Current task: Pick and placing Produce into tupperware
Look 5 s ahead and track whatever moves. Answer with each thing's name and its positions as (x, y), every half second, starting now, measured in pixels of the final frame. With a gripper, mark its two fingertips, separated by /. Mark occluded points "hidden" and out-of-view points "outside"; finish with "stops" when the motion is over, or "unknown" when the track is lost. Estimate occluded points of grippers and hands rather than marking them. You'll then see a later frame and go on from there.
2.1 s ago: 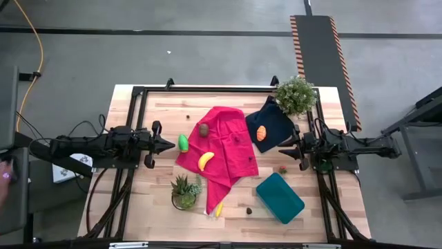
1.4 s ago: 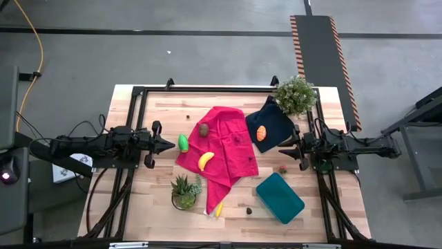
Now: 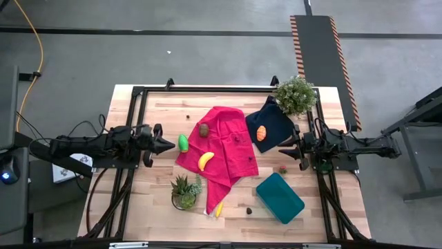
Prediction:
robot's right gripper: (278, 150)/(277, 146) (279, 147)/(277, 147) (278, 144)/(277, 144) (291, 120)/(289, 120) (277, 126)/(277, 124) (283, 135)/(286, 135) (289, 148)/(293, 147) (286, 162)/(292, 160) (283, 167)/(291, 165) (282, 167)/(290, 166) (278, 167)/(287, 167)

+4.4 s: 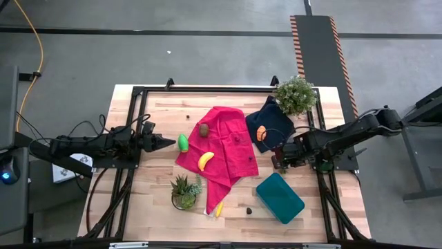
small red strawberry: (282, 170) (282, 170) (282, 170) (282, 170) (282, 170) (282, 170) (282, 167) (279, 159) (274, 156) (270, 161) (271, 167)
robot's right gripper: (282, 167)/(290, 166) (279, 167)/(287, 166) (276, 170)/(286, 169) (276, 172)/(285, 171) (277, 171)/(284, 171) (278, 171)/(283, 171) (278, 167)/(284, 167) (276, 158)/(281, 159) (271, 155)/(275, 155) (266, 163)/(267, 161) (272, 174)/(270, 171)

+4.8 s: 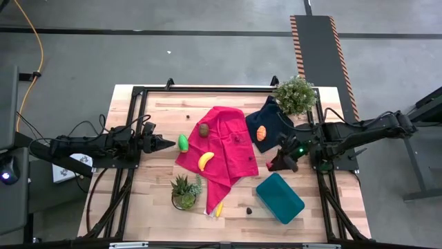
small red strawberry: (270, 166) (272, 169) (274, 171) (277, 173) hidden hidden hidden hidden hidden hidden (262, 193)
robot's right gripper: (269, 170)/(269, 168) (271, 174)/(268, 171) (279, 167)/(277, 163) (278, 172)/(277, 167) (274, 187)/(276, 182) (270, 193)/(274, 189) (266, 193)/(271, 189) (265, 193)/(270, 190) (264, 195)/(270, 191) (263, 197)/(270, 193) (261, 188)/(268, 185)

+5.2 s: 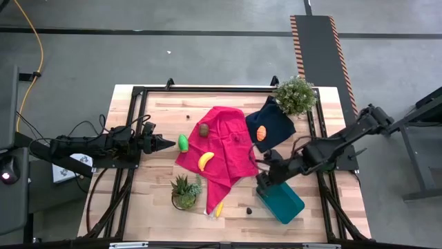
robot's right gripper: (258, 183)/(264, 180) (265, 162)/(268, 156) (283, 146)/(286, 140) (287, 139)/(292, 134) (280, 137)/(287, 135) (268, 130)/(276, 128) (262, 132)/(271, 130) (257, 128)/(268, 128) (260, 127)/(270, 128) (256, 131)/(265, 133) (256, 131)/(266, 133)

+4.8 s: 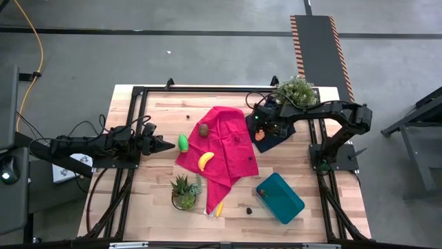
orange toy fruit: (260, 133) (260, 134) (260, 134) (260, 134) (260, 134) (255, 129) (247, 122) (243, 116) (245, 111) (260, 102) (280, 96)
robot's right gripper: (256, 132)/(265, 134) (256, 130)/(265, 132) (256, 131)/(265, 133) (255, 133)/(265, 135) (256, 133)/(264, 135) (252, 129)/(259, 131) (242, 120)/(248, 121) (236, 115)/(242, 115) (237, 110)/(244, 107) (256, 105)/(263, 100) (274, 98)/(280, 93)

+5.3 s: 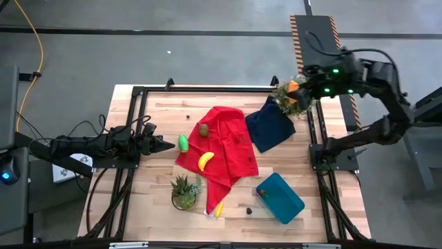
orange toy fruit: (293, 92) (312, 92) (310, 107) (298, 130) (286, 154) (288, 174) (287, 189) (281, 195) hidden hidden hidden
robot's right gripper: (288, 95)/(293, 90) (307, 95)/(311, 89) (305, 105)/(307, 98) (290, 137)/(289, 131) (285, 162)/(282, 155) (291, 179)/(287, 171) (286, 202)/(283, 192) (281, 204)/(281, 194) (278, 203)/(279, 194) (274, 200)/(276, 191) (276, 198)/(278, 189)

